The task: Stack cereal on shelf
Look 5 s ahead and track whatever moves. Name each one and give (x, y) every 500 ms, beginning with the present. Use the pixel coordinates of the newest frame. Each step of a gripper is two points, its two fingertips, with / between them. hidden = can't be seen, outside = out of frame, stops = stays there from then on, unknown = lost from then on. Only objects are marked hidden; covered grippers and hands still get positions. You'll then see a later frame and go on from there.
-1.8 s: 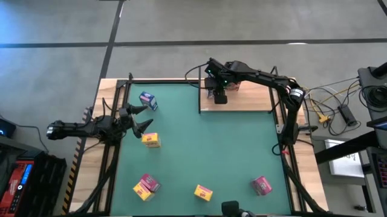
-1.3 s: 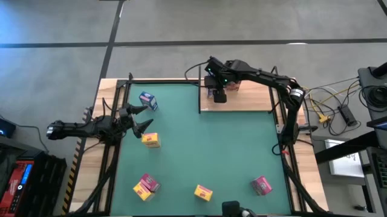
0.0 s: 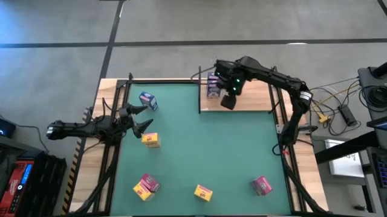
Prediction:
robot's right gripper: (228, 104)/(231, 98) (236, 125)/(240, 119) (244, 145)/(248, 138) (247, 153)/(252, 147) (255, 172)/(261, 166) (252, 178)/(257, 172) (252, 177)/(258, 171) (252, 177)/(258, 171) (253, 177)/(260, 172) (254, 182)/(265, 176) (255, 190)/(267, 182)

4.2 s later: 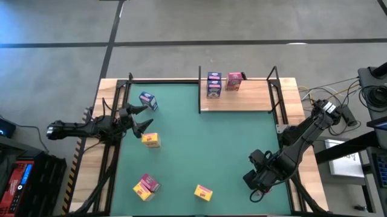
pink cereal box: (261, 186) hidden hidden hidden hidden (246, 167) (241, 136) (236, 105) (235, 97) (236, 94) (235, 92)
robot's right gripper: (253, 177)/(260, 172) (253, 185)/(265, 178) (256, 190)/(266, 180) (255, 188)/(263, 181) (257, 185)/(262, 181) (245, 170)/(247, 163) (236, 133)/(238, 127) (234, 106)/(235, 100) (233, 100)/(233, 93) (234, 97)/(234, 90) (233, 96)/(232, 89)

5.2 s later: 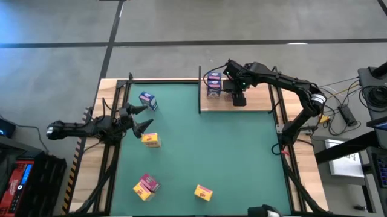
robot's right gripper: (233, 96)/(232, 89) (232, 98)/(232, 87) (232, 97)/(232, 85) (231, 96)/(231, 85) (230, 93)/(229, 85) (230, 92)/(230, 84) (232, 93)/(232, 85) (233, 91)/(233, 83) (234, 88)/(235, 80) (235, 86)/(236, 77) (235, 84)/(238, 72)

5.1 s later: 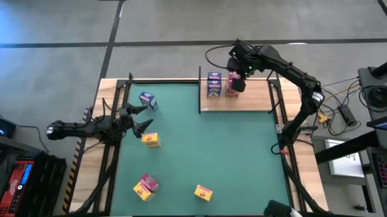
robot's right gripper: (234, 82)/(238, 71) (231, 92)/(238, 82) (225, 108)/(232, 97) (223, 119)/(231, 108) (225, 124)/(231, 111) (232, 128)/(236, 115) (235, 137)/(235, 123) stops

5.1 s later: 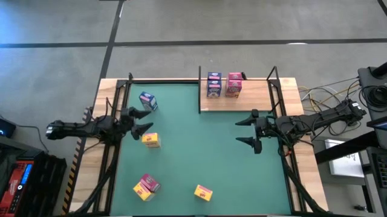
pink cereal box: (150, 183) (150, 183) (150, 183) (150, 183) (150, 183) (150, 183) (149, 184) (148, 186) (146, 189) (150, 183) (154, 175)
yellow cereal box: (143, 191) (143, 191) (143, 191) (143, 191) (143, 191) (143, 191) (142, 193) (138, 199) (134, 204) stops
robot's left gripper: (151, 112)/(153, 123) (155, 123)/(150, 135) (161, 126)/(155, 139) (164, 140)/(163, 154) (157, 150)/(157, 165) (154, 159)/(155, 175) (149, 163)/(152, 179) (142, 166)/(150, 180) (131, 179)/(143, 188) (130, 179)/(143, 187) (140, 176)/(151, 187)

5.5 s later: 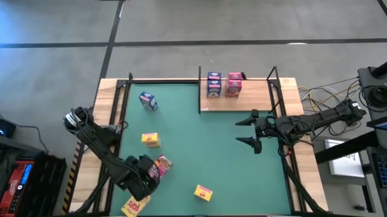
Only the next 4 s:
pink cereal box: (159, 168) (160, 169) (160, 169) (159, 168) (161, 168) (162, 168) (158, 169) (144, 182) (142, 185)
robot's left gripper: (144, 166)/(156, 177) (148, 167)/(158, 178) (149, 168)/(160, 179) (151, 169)/(160, 181) (151, 168)/(161, 180) (155, 169)/(163, 178) (152, 171)/(161, 180) (137, 181)/(146, 192) (137, 181)/(145, 193)

